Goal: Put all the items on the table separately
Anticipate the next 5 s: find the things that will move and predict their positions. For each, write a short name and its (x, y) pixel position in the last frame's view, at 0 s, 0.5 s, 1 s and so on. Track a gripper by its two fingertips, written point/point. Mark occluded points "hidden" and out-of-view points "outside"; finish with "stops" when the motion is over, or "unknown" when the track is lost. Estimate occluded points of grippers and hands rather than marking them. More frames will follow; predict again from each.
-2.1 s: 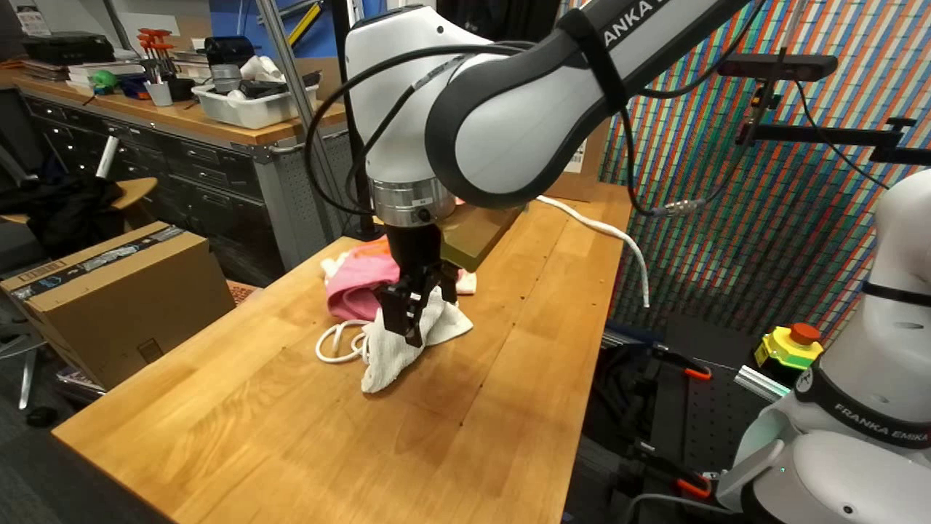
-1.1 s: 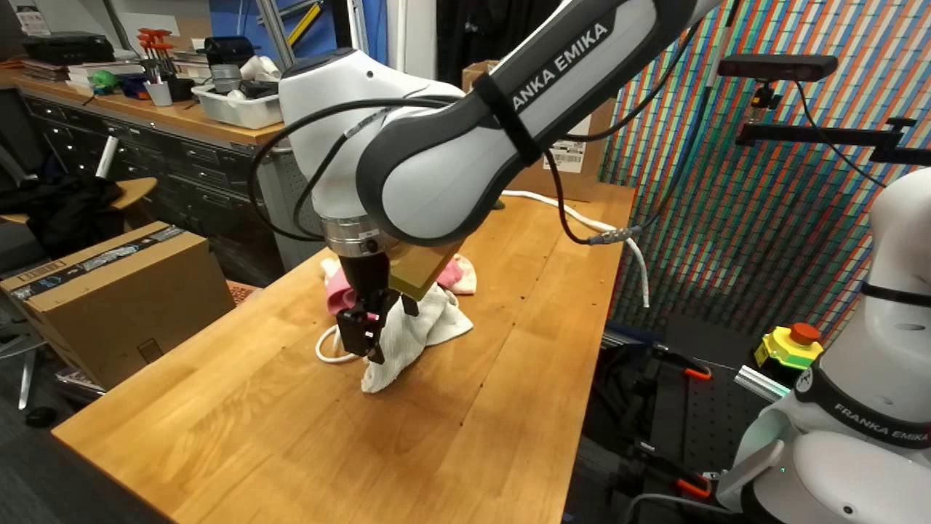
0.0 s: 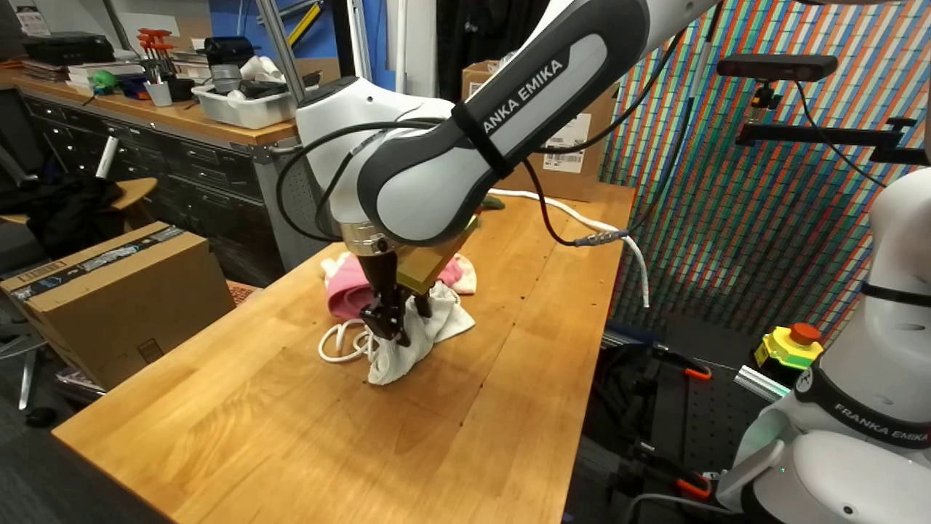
white towel: (416, 330) (421, 324) (432, 354) (442, 386) (456, 428) (472, 456) stops
coiled white rope: (367, 336) (367, 336) (364, 343) (361, 351) stops
gripper: (425, 313)/(405, 341) (426, 321)/(422, 327) (439, 321)/(436, 326) (461, 351)/(459, 357) (490, 409)/(489, 417) (515, 466)/(515, 476) (516, 463)/(515, 481) (510, 425)/(505, 486) (486, 366)/(471, 428) (455, 308)/(437, 360) (420, 261)/(399, 308)

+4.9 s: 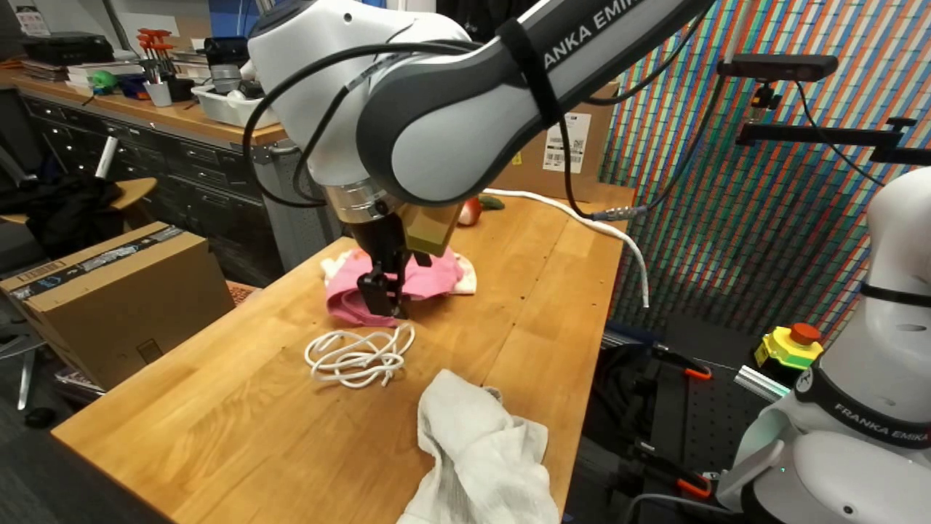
gripper: (425, 265)/(404, 313) (399, 245)/(375, 290) (398, 239)/(376, 280) (407, 239)/(387, 277) (408, 242)/(388, 280) (406, 255)/(384, 293) (410, 258)/(390, 296) (413, 254)/(393, 289) (412, 261)/(399, 282) (410, 267)/(409, 268) (403, 260)/(402, 262)

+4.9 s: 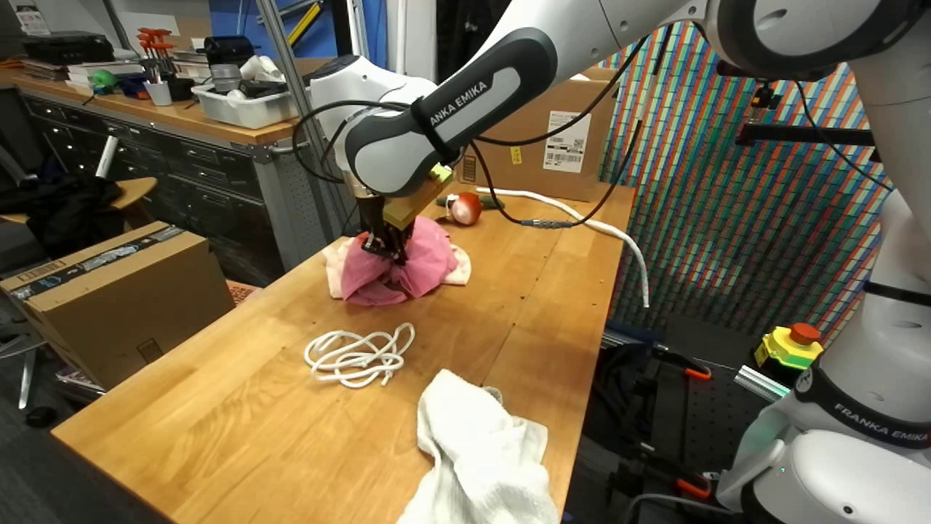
pink shirt: (399, 263) (408, 270) (452, 273) (492, 272) (524, 271) (538, 272) (550, 272) stops
peach printed shirt: (396, 265) (398, 265) (421, 269) (455, 272) (482, 274) (490, 275) stops
gripper: (404, 260)/(403, 261) (420, 274)/(418, 275) (466, 278)/(465, 279) (513, 269)/(511, 271) (552, 272)/(550, 273) (572, 271)/(570, 273) (564, 241)/(547, 257) (538, 217)/(511, 247) (488, 226)/(461, 258) (452, 248)/(424, 280) (445, 284)/(417, 319)

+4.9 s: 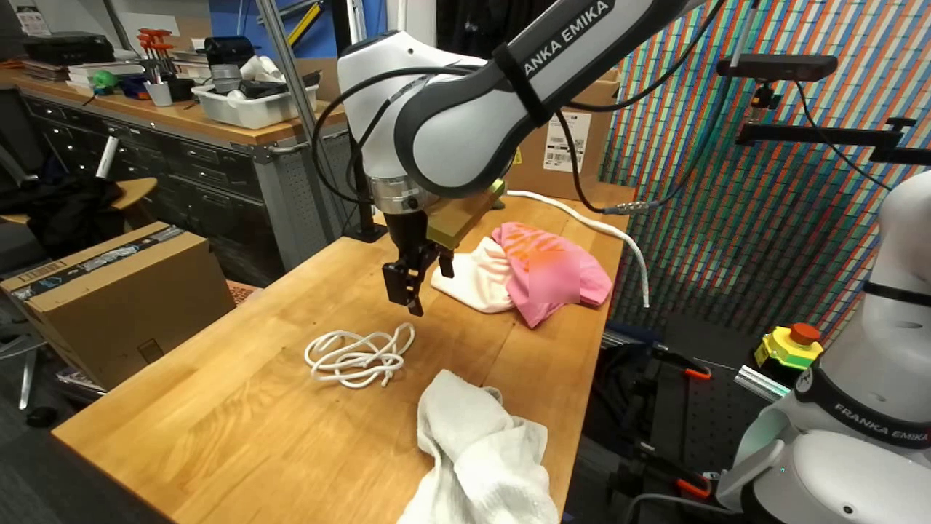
coiled white rope: (359, 355) (359, 355) (359, 355) (353, 363) (339, 391) (319, 429) (298, 464) (289, 471) stops
gripper: (448, 275)/(419, 311) (435, 298)/(407, 335) (418, 303)/(390, 339) (409, 310)/(381, 346) (397, 334)/(367, 377) (384, 364)/(352, 414) (369, 389)/(333, 445) (352, 378)/(312, 434) (360, 295)/(318, 336) (413, 233)/(377, 260) (452, 235)/(417, 260)

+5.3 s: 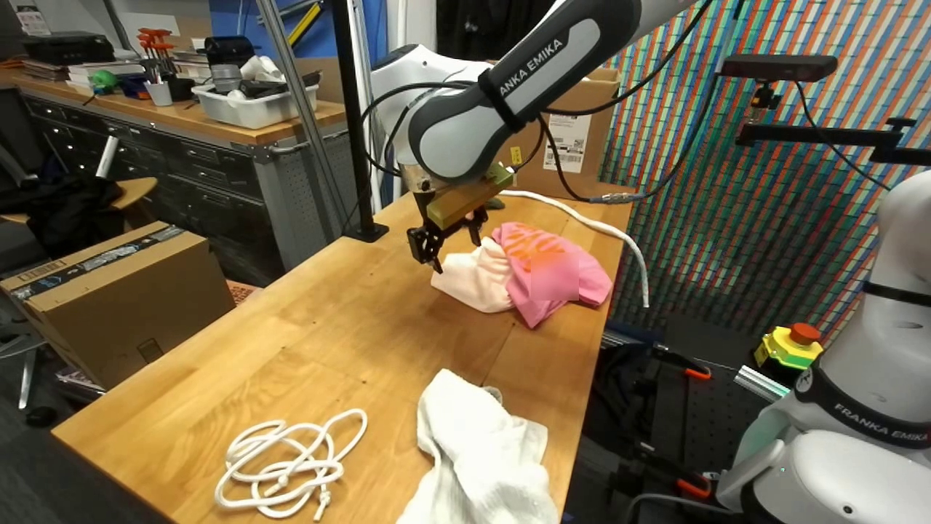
pink shirt: (550, 272) (550, 272) (551, 272) (553, 274) (553, 275) (549, 275) (534, 267) (513, 252) (506, 241) (524, 240) (513, 245)
peach printed shirt: (498, 275) (498, 275) (498, 275) (498, 278) (498, 280) (495, 280) (487, 266) (476, 241) (475, 221) (491, 205) (480, 179)
gripper: (476, 244)/(441, 269) (496, 247)/(462, 273) (499, 250)/(467, 274) (505, 256)/(474, 281) (500, 272)/(479, 293) (492, 283)/(487, 288) (467, 262)/(465, 264) (456, 191)/(453, 192) (493, 164)/(491, 165) (508, 142)/(506, 143) (499, 80)/(496, 80)

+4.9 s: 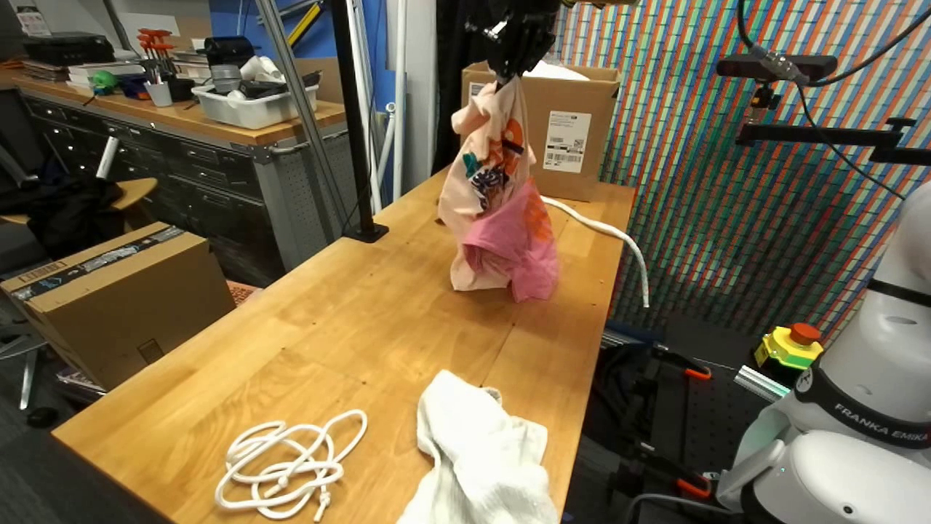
pink shirt: (515, 242) (506, 256) (497, 270) (489, 284) stops
peach printed shirt: (486, 180) (462, 176) (438, 171) (412, 166) (356, 172) (336, 178) (337, 202) (340, 235) (343, 268) stops
gripper: (503, 96)/(501, 96) (481, 52)/(478, 52) (446, 38)/(443, 38) (388, 47)/(384, 48) (333, 53)/(329, 54) (314, 68)/(310, 69) (302, 77)/(298, 77) (310, 74)/(290, 77) (333, 65)/(281, 73) (400, 56)/(354, 80) (497, 12)/(466, 41)

